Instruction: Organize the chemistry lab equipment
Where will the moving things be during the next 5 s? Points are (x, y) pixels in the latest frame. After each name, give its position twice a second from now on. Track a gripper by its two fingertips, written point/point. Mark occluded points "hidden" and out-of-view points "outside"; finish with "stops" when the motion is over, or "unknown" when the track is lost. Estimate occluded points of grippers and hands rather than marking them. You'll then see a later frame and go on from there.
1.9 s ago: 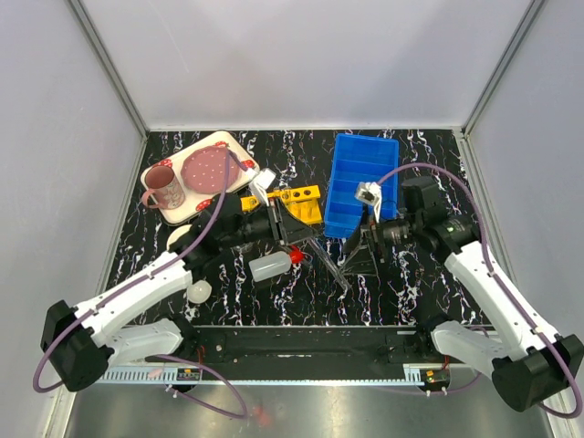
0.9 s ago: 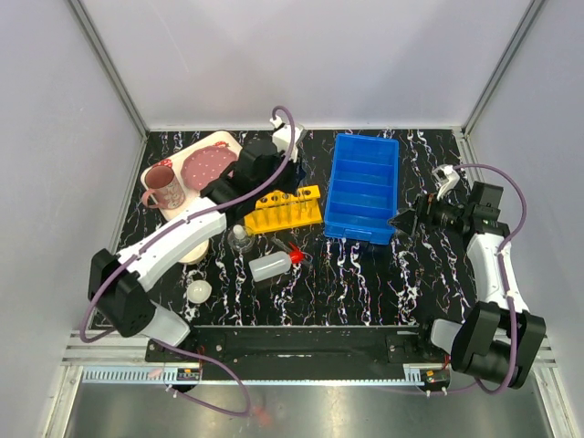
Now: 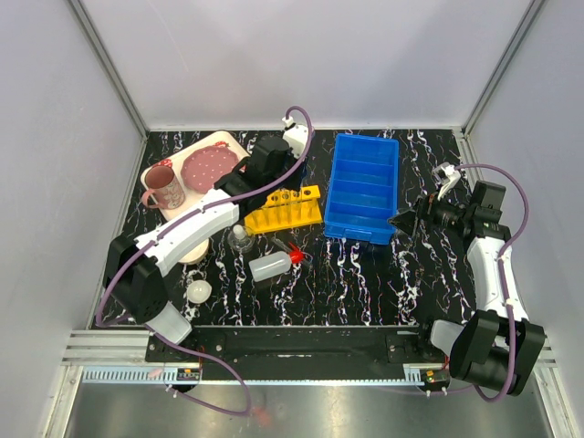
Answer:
glass test tube: (292, 253) (292, 253) (292, 253) (292, 253) (292, 253) (292, 253) (292, 253) (292, 253) (292, 253) (321, 263) (337, 271)
robot's left gripper: (301, 169)/(305, 171) (301, 175)/(305, 177) (302, 183)/(306, 185) (293, 177)/(308, 185) (233, 186)/(265, 193) (216, 250)/(239, 247) (220, 258)/(242, 251) (219, 258)/(240, 251) (219, 258)/(241, 252) (242, 258)/(262, 257) (279, 263)/(298, 278)
robot's right gripper: (389, 220)/(405, 210) (389, 220)/(405, 210) (389, 220)/(405, 210) (388, 225)/(403, 213) (356, 256)/(364, 232) (317, 276)/(325, 252) (308, 276)/(317, 257) (309, 270)/(314, 260) (310, 264)/(312, 261) (344, 275)/(345, 271) (366, 278)/(367, 274)

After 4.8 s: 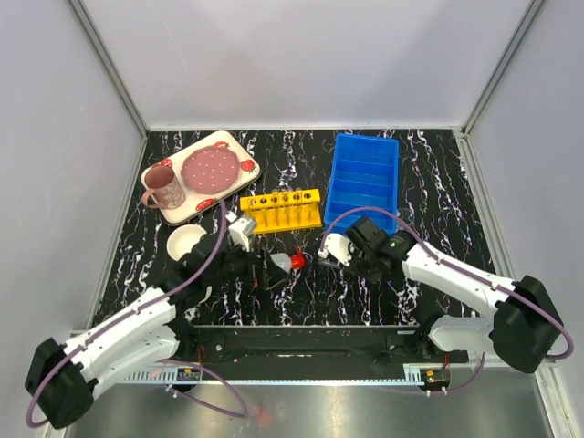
glass test tube: (338, 266) (336, 280) (330, 284) (326, 284) (326, 283) (324, 267) (317, 241) (318, 229) (323, 230) (323, 227) (326, 212)
robot's left gripper: (268, 265)/(288, 274) (300, 251)/(311, 282) (316, 260)/(318, 294) (314, 272)/(314, 292) (313, 286)/(313, 290) (313, 279)/(314, 283) (311, 256)/(313, 259) (319, 251)/(321, 253) (325, 246)/(326, 248) (324, 246)/(326, 248) (286, 229)/(304, 242)
robot's right gripper: (364, 275)/(365, 271) (363, 286)/(363, 283) (353, 289)/(353, 286) (348, 290)/(349, 287) (348, 290)/(349, 286) (342, 258)/(350, 234) (331, 224)/(337, 212) (325, 220)/(326, 219) (324, 218)/(325, 217) (325, 214)/(326, 213) (329, 196)/(331, 194)

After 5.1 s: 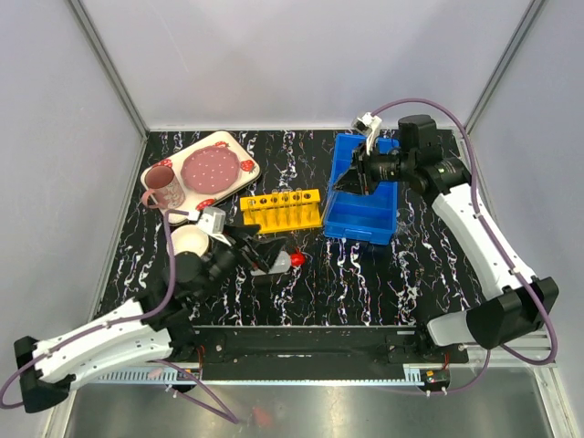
glass test tube: (328, 206) (324, 198) (319, 190) (316, 191) (313, 195) (311, 202) stops
robot's left gripper: (261, 226)/(285, 237) (219, 242)/(248, 249) (218, 246)/(247, 253) (217, 248)/(247, 254) (215, 249)/(244, 254) (215, 249)/(243, 254) (213, 249)/(241, 255) (212, 250)/(241, 255) (222, 240)/(254, 248) (250, 239)/(274, 261) (260, 243)/(278, 271)
robot's right gripper: (333, 186)/(335, 184) (325, 183)/(328, 181) (317, 176)/(319, 175) (313, 179)/(316, 177) (311, 181)/(314, 180) (310, 188)/(315, 185) (308, 191)/(314, 187) (301, 188)/(317, 173) (359, 188)/(375, 169) (366, 225)/(380, 213) (390, 220)/(408, 211)

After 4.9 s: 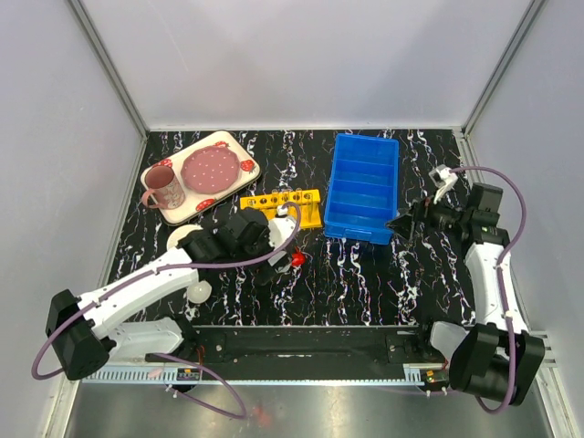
small clear beaker: (402, 225) (402, 225) (402, 225) (411, 222) (419, 181) (378, 143) (376, 151) stops
robot's left gripper: (259, 243)/(277, 270) (245, 236)/(270, 258) (230, 238)/(258, 255) (225, 237)/(254, 254) (220, 236)/(249, 252) (222, 237)/(250, 253) (225, 237)/(254, 253) (240, 245)/(266, 262) (249, 252)/(274, 268) (269, 254)/(286, 282) (270, 256)/(276, 286)
robot's right gripper: (386, 223)/(404, 213) (408, 213)/(431, 214) (415, 216)/(429, 219) (417, 222)/(418, 223) (434, 182)/(434, 182) (385, 137)/(385, 137) (384, 147)/(384, 147) (379, 150)/(382, 150) (375, 154)/(390, 149) (369, 224)/(387, 206) (379, 233)/(395, 217)

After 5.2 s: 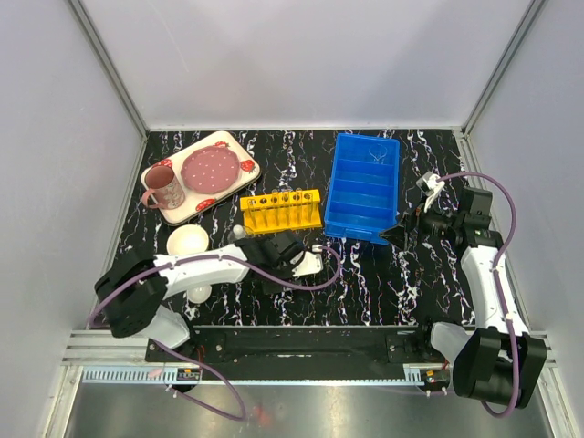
wash bottle with red cap: hidden hidden (328, 266) (346, 254) (359, 246) (364, 234) (377, 190) (384, 163) (373, 166) (371, 167) (367, 172)
robot's left gripper: (271, 254)/(276, 282) (281, 268)/(283, 276) (316, 271)/(321, 279) (356, 254)/(360, 259) (368, 246)/(372, 250) (356, 238)/(367, 248) (286, 228)/(311, 245) (242, 243)/(272, 253) (231, 248)/(262, 255) (225, 247)/(256, 251) (224, 246)/(254, 247)
robot's right gripper: (380, 233)/(395, 218) (380, 234)/(394, 218) (377, 241)/(387, 225) (368, 244)/(373, 230) (356, 233)/(359, 228) (356, 220)/(360, 216) (364, 182)/(373, 176) (373, 151)/(384, 141) (355, 166)/(364, 154) (355, 167)/(363, 154) (349, 169)/(363, 149)

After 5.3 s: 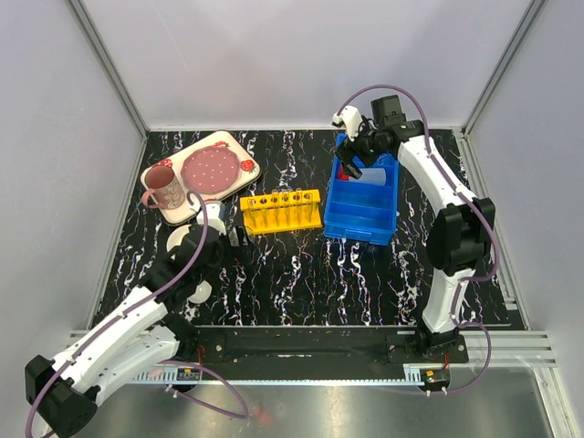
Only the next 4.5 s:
small glass flask with stopper: (240, 239) (240, 239) (240, 239) (240, 239) (241, 238) (257, 243) (310, 225) (349, 202) (354, 189) (356, 192)
robot's left gripper: (224, 245)/(253, 245) (221, 236)/(250, 235) (226, 239)/(255, 240) (228, 240)/(257, 242) (232, 239)/(257, 239) (252, 248)/(275, 254) (304, 228)/(326, 239) (349, 197)/(369, 207) (343, 187)/(364, 196) (344, 190)/(364, 198)
robot's right gripper: (344, 173)/(359, 153) (350, 234)/(358, 215) (368, 241)/(377, 225) (369, 244)/(377, 227) (373, 244)/(380, 228) (379, 239)/(388, 224) (389, 232)/(400, 218) (397, 224)/(410, 211) stops

